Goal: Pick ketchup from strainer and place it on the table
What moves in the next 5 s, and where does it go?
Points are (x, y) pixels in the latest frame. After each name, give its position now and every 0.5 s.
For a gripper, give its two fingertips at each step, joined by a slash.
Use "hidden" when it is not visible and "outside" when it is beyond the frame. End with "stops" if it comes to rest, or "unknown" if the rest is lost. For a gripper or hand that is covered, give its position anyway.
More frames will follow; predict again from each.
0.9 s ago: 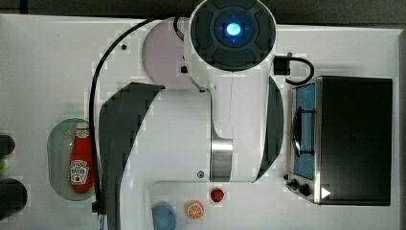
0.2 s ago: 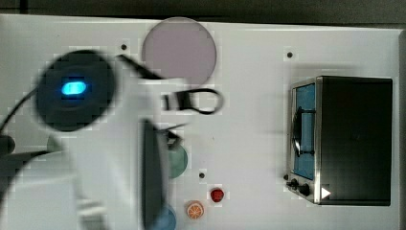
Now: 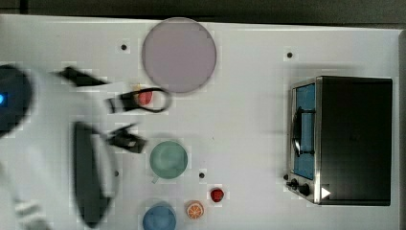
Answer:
red ketchup bottle: hidden (82, 159) (82, 159) (82, 159) (82, 159) (79, 158) (79, 157) (80, 139) (80, 126) hidden (229, 129)
gripper: (134, 141)/(97, 124) (64, 170)/(27, 168) (60, 166)/(24, 167) (87, 166)/(56, 164) (95, 170)/(67, 167) (91, 161)/(72, 159) (87, 168)/(66, 166) (73, 155)/(49, 150) (128, 119)/(104, 112) (228, 116)/(208, 106) (234, 134)/(215, 124)

